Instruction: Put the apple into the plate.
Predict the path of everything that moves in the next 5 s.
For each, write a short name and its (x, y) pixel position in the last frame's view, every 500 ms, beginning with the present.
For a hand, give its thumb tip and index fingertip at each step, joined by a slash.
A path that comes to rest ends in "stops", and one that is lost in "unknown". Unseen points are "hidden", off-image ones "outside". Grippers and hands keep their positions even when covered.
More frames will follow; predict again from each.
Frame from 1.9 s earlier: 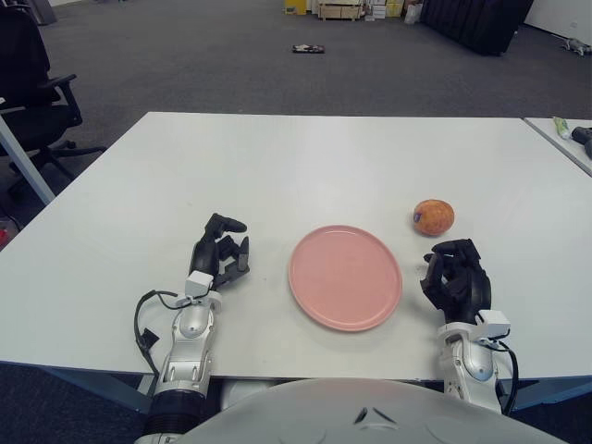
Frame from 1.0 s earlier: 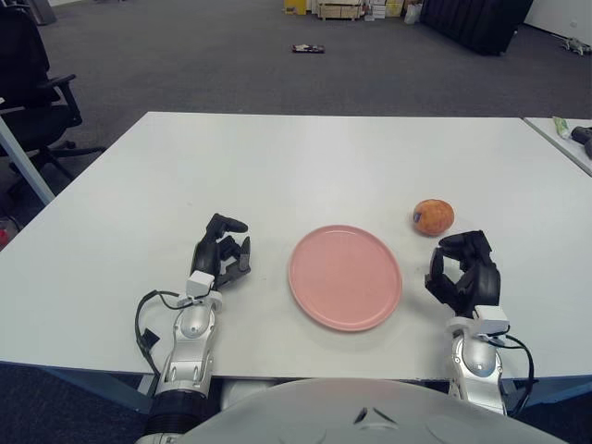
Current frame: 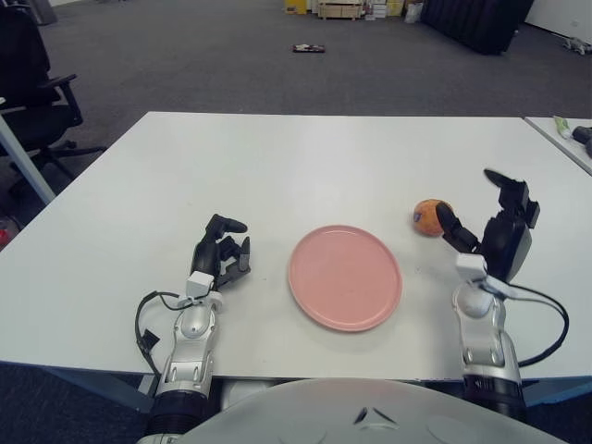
red-orange apple: (433, 217) (433, 217) (433, 217) (433, 217) (434, 214) (433, 212) (430, 211) (428, 210) (429, 207) (430, 203) (428, 197)
right robot hand: (439, 204)/(486, 171) (426, 203)/(486, 164) (415, 210)/(478, 168) (407, 224)/(461, 183) (408, 225)/(460, 185) (408, 222)/(455, 187) (408, 220)/(447, 190) (407, 217)/(441, 192) (409, 216)/(440, 188) (410, 215)/(440, 184) (408, 211)/(437, 176)

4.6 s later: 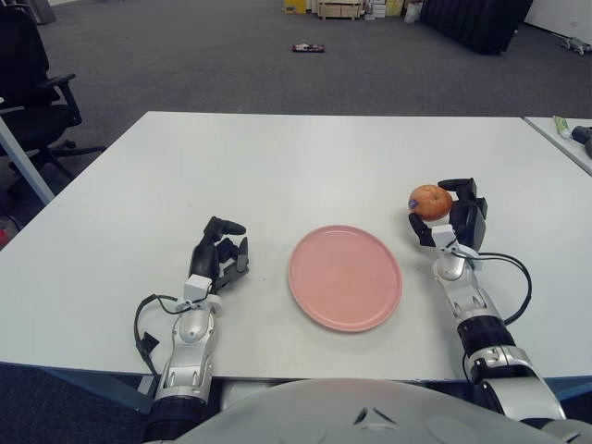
red-orange apple: (430, 203) (427, 195) (424, 188) (409, 194) (377, 221) (345, 248) (343, 265) stops
right robot hand: (411, 215)/(439, 183) (407, 210)/(437, 174) (403, 205)/(434, 165) (391, 215)/(416, 170) (369, 245)/(376, 196) (346, 276)/(336, 222) (344, 291)/(332, 241) (350, 293)/(331, 244) (344, 306)/(324, 243) (361, 284)/(351, 224) (377, 262)/(378, 204)

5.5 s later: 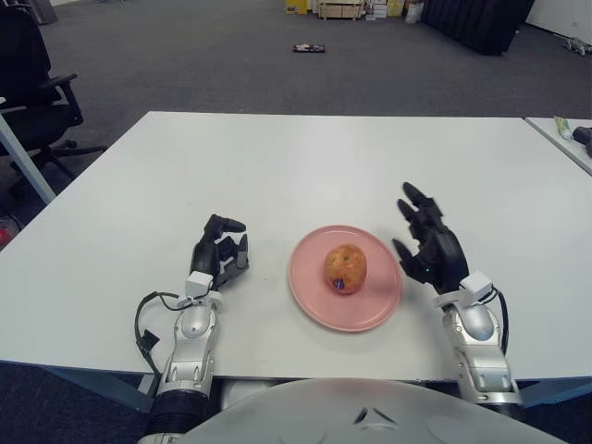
right robot hand: (394, 241)/(405, 184) (400, 245)/(408, 208) (407, 249)/(411, 231) (411, 252)/(412, 246) (412, 253)/(412, 248) (416, 253)/(414, 248) (419, 254)/(416, 248) (422, 254)/(419, 249) (426, 254)/(424, 250) stops

